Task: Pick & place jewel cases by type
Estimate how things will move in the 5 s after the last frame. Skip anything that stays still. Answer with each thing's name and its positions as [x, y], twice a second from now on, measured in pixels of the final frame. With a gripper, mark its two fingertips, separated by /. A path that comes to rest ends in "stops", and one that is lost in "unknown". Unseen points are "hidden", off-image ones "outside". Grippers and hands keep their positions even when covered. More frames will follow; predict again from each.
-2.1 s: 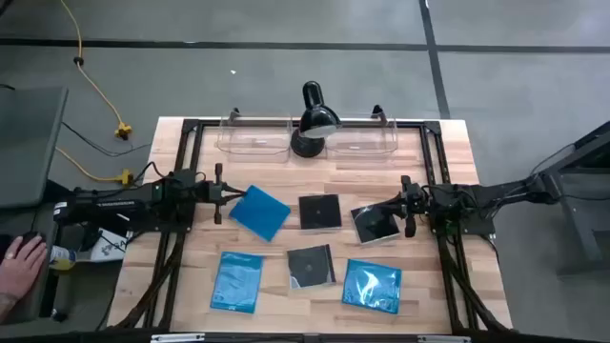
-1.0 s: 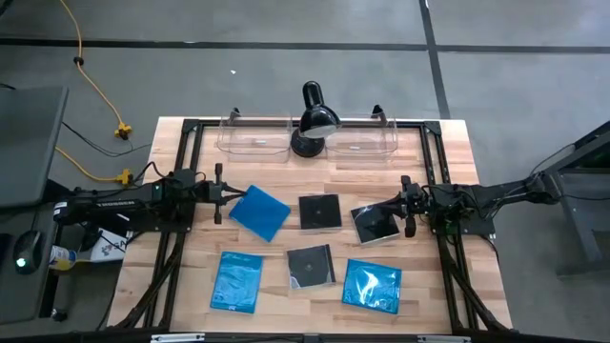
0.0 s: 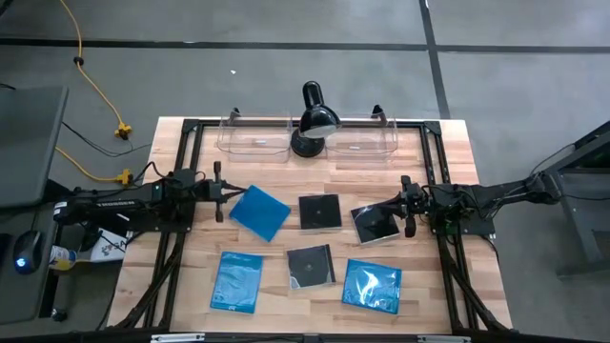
robot's left gripper: [247, 190]/[247, 190] [247, 191]/[247, 191] [246, 181]/[246, 181] [244, 176]/[244, 176] [239, 165]/[239, 165] [250, 155]/[250, 155] [282, 187]/[282, 187] [285, 193]/[285, 193] [283, 186]/[284, 188] [284, 185]/[287, 188] [299, 195]/[305, 196]
robot's right gripper: [377, 207]/[377, 206] [377, 207]/[377, 207] [377, 207]/[377, 207] [377, 199]/[377, 199] [388, 168]/[388, 168] [384, 157]/[384, 157] [382, 180]/[382, 180] [354, 197]/[357, 196] [349, 193]/[354, 191] [349, 188]/[358, 185] [342, 199]/[351, 196]

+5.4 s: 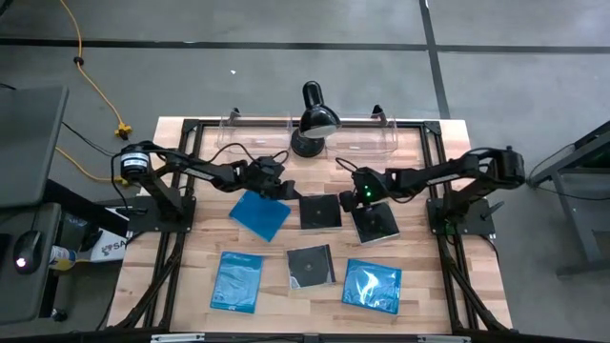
robot's right gripper: [339, 203]/[348, 200] [339, 196]/[348, 193] [339, 197]/[348, 195] [338, 196]/[348, 195] [337, 200]/[347, 199] [333, 203]/[343, 203] [333, 204]/[343, 204] [331, 207]/[341, 207] [327, 204]/[336, 205] [326, 201]/[334, 201] [326, 207]/[333, 207]

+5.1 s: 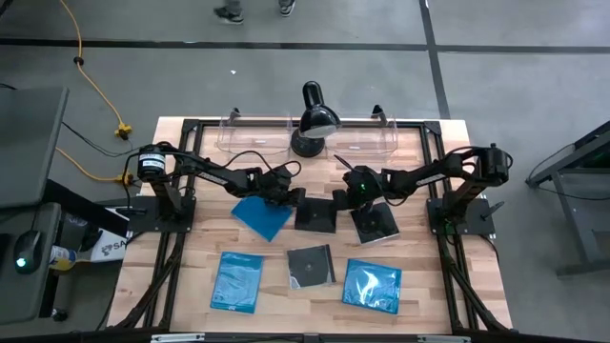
black jewel case: [316, 215] [315, 212] [317, 209] [320, 209] [321, 209] [321, 209] [323, 210] [327, 210] [330, 193] [348, 166] [363, 131]
robot's right gripper: [326, 207]/[333, 207] [325, 201]/[331, 200] [322, 194]/[329, 194] [326, 195]/[332, 194] [328, 194]/[331, 194] [329, 194]/[330, 194] [328, 196]/[329, 195] [334, 200]/[335, 199] [343, 187]/[343, 187] [374, 158]/[373, 157] [403, 132]/[403, 131]

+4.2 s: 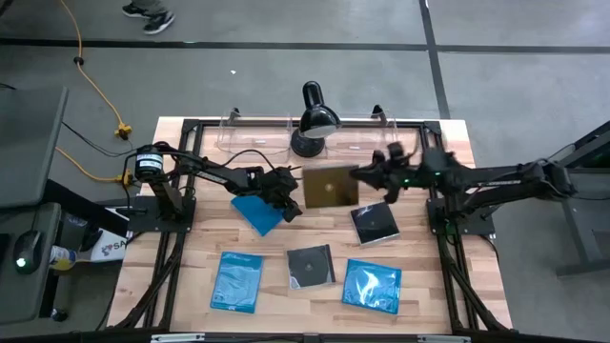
black jewel case: [331, 187] [360, 152] [365, 117] [405, 186] [445, 254] [361, 190] [365, 128] [411, 110] [391, 121] [367, 131] [360, 134]
robot's right gripper: [350, 173]/[350, 172] [391, 146]/[390, 145] [404, 120]/[404, 119] [414, 136]/[413, 134] [473, 221]/[472, 221] [375, 176]/[374, 175] [377, 98]/[377, 98] [419, 100]/[420, 100] [386, 112]/[386, 112] [376, 117]/[376, 117] [362, 123]/[363, 123]

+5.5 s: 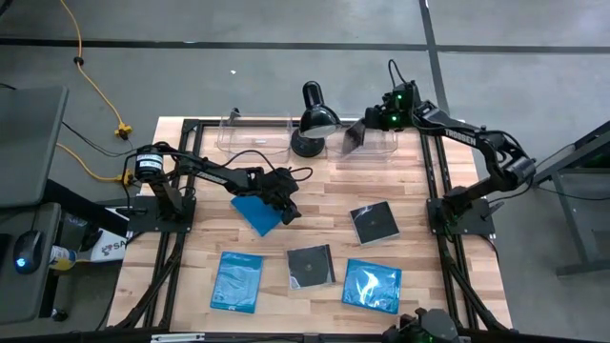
robot's left gripper: [296, 207]/[301, 217] [296, 208]/[301, 217] [297, 207]/[302, 217] [310, 207]/[314, 215] [310, 208]/[317, 212] [312, 202]/[320, 202] [337, 215]/[345, 213] [349, 222]/[358, 221] [346, 218]/[355, 216] [340, 217]/[350, 215] [348, 224]/[359, 224]
robot's right gripper: [360, 122]/[365, 122] [365, 110]/[371, 111] [386, 91]/[390, 91] [395, 123]/[399, 121] [402, 164]/[410, 162] [408, 175]/[419, 173] [397, 197]/[407, 196] [394, 209]/[404, 208] [392, 215]/[404, 213] stops

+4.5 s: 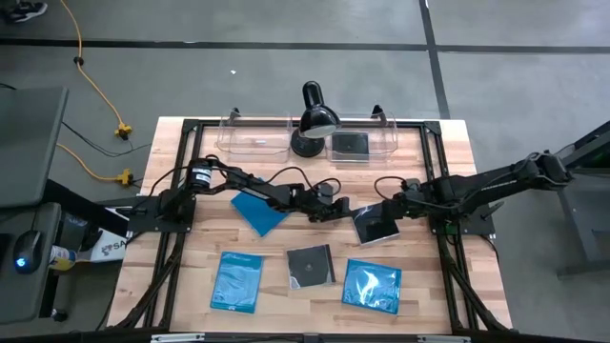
robot's left gripper: [340, 217]/[350, 215] [348, 224]/[359, 224] [351, 228]/[362, 228] [351, 225]/[362, 225] [351, 224]/[362, 224] [351, 223]/[362, 224] [351, 223]/[362, 224] [352, 223]/[363, 225] [352, 223]/[363, 225] [353, 223]/[363, 227] [352, 214]/[356, 225]
robot's right gripper: [392, 213]/[404, 213] [394, 213]/[406, 213] [395, 214]/[407, 214] [391, 223]/[403, 224] [393, 227]/[404, 227] [384, 226]/[394, 226] [384, 226]/[393, 227] [383, 220]/[390, 222] [384, 224]/[390, 225] [386, 224]/[388, 224] [385, 222]/[386, 222]

